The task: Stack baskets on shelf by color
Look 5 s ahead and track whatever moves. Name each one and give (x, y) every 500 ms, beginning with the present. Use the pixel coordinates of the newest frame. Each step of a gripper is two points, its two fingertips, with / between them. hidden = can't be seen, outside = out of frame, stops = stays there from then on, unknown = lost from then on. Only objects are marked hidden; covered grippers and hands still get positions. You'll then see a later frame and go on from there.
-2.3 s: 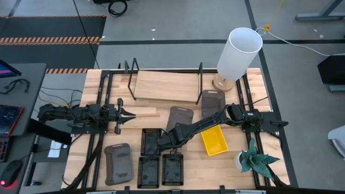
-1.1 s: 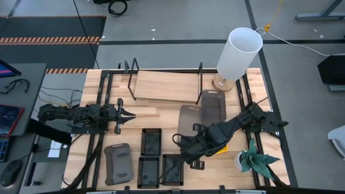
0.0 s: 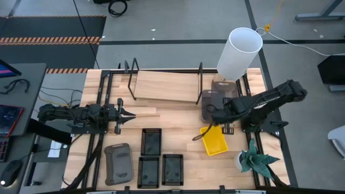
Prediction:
translucent gray basket: (224, 98) (218, 99) (215, 105) stops
robot's left gripper: (136, 115)/(136, 117) (136, 115)/(136, 117) (136, 115)/(136, 117) (136, 115)/(136, 118) (136, 115)/(136, 118) (135, 114)/(135, 116) (132, 116)/(132, 117) (126, 141)/(126, 141) (118, 155)/(118, 155) (118, 145)/(119, 146) (119, 140)/(119, 146)
robot's right gripper: (223, 118)/(223, 118) (216, 118)/(216, 118) (216, 121)/(216, 119) (212, 119)/(213, 115) (188, 110)/(188, 106) (194, 101)/(194, 98) (199, 98)/(199, 95) (199, 100)/(200, 97) stops

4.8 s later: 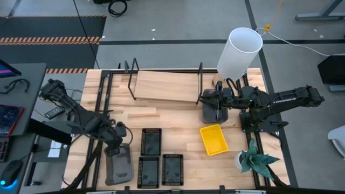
translucent gray basket: (119, 164) (119, 164) (119, 163) (117, 154) (125, 139) (141, 120) (146, 117) (150, 115) stops
robot's left gripper: (119, 140)/(120, 143) (119, 139)/(119, 148) (118, 142)/(118, 146) (115, 137)/(115, 138) (121, 127)/(121, 127) (130, 104)/(130, 104) (134, 101)/(135, 101) (141, 99)/(141, 100) stops
robot's right gripper: (199, 100)/(199, 97) (198, 101)/(198, 98) (198, 101)/(198, 98) (198, 101)/(198, 98) (196, 105)/(196, 102) (195, 114)/(195, 111) (174, 121)/(174, 118) (161, 130)/(160, 125) (161, 135)/(160, 129) (161, 133)/(159, 128) (161, 129)/(161, 129)

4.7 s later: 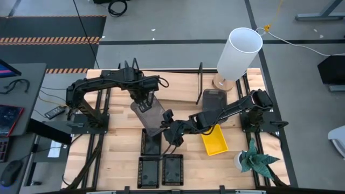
translucent gray basket: (150, 115) (151, 113) (163, 111) (184, 117) (204, 114) (215, 106) (220, 100) (217, 101) (216, 103) stops
robot's left gripper: (141, 99)/(141, 99) (140, 95)/(142, 99) (137, 92)/(140, 100) (133, 97)/(135, 105) (129, 97)/(131, 104) (128, 98)/(130, 105) (128, 101)/(129, 108) stops
robot's right gripper: (162, 131)/(160, 127) (161, 129)/(160, 129) (167, 129)/(167, 129) (184, 134)/(184, 134) (204, 137)/(204, 137) (214, 124)/(214, 124) (218, 116)/(218, 116) (214, 115)/(214, 115) (215, 118)/(215, 116) (212, 122)/(213, 119) (208, 121)/(209, 117)

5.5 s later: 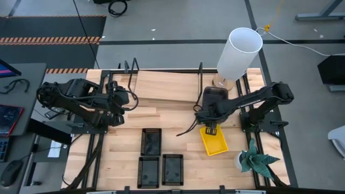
translucent gray basket: (215, 105) (217, 105) (218, 105) (220, 102) (215, 95) (200, 86) (187, 80) (186, 81) stops
translucent gray basket: (215, 106) (216, 106) (218, 106) (220, 104) (214, 96) (199, 88) (186, 81) (185, 83) stops
translucent gray basket: (215, 104) (217, 104) (219, 103) (221, 100) (216, 93) (200, 84) (188, 77) (186, 79) (184, 81) stops
robot's right gripper: (209, 123)/(210, 117) (208, 121)/(209, 117) (210, 121)/(210, 121) (210, 120)/(210, 119) (206, 115)/(206, 114) (192, 106)/(192, 105) (179, 100)/(179, 99) (176, 97)/(176, 97) (179, 99)/(179, 98) (180, 99)/(180, 97) (183, 100)/(183, 97)

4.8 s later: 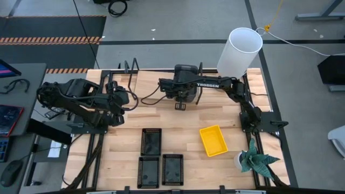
robot's left gripper: (128, 101)/(129, 108) (128, 101)/(129, 109) (128, 105)/(129, 112) (130, 114)/(130, 121) (138, 129)/(138, 135) (145, 140)/(146, 146) (146, 155)/(146, 161) (141, 177)/(139, 184) (141, 181)/(140, 188) (142, 182)/(142, 190) (144, 185)/(144, 192)
robot's right gripper: (182, 100)/(182, 97) (184, 100)/(184, 97) (178, 106)/(178, 102) (173, 118)/(174, 114) (181, 121)/(181, 116) (189, 113)/(190, 109) (189, 113)/(190, 109) (189, 113)/(190, 108) (188, 110)/(189, 106) (186, 113)/(187, 109) (186, 116)/(187, 112)

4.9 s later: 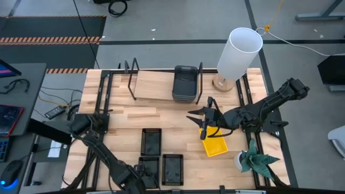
black mesh basket: (149, 172) (149, 172) (149, 170) (146, 170) (147, 171) (151, 155) (152, 147) (152, 140) stops
robot's left gripper: (144, 185)/(143, 193) (146, 182)/(146, 189) (147, 182)/(146, 187) (143, 185)/(143, 186) (142, 182)/(142, 183) (146, 167)/(146, 168) (148, 155)/(148, 156) (149, 152)/(149, 153) (148, 147)/(148, 149) (150, 147)/(150, 152) (166, 156)/(165, 160)

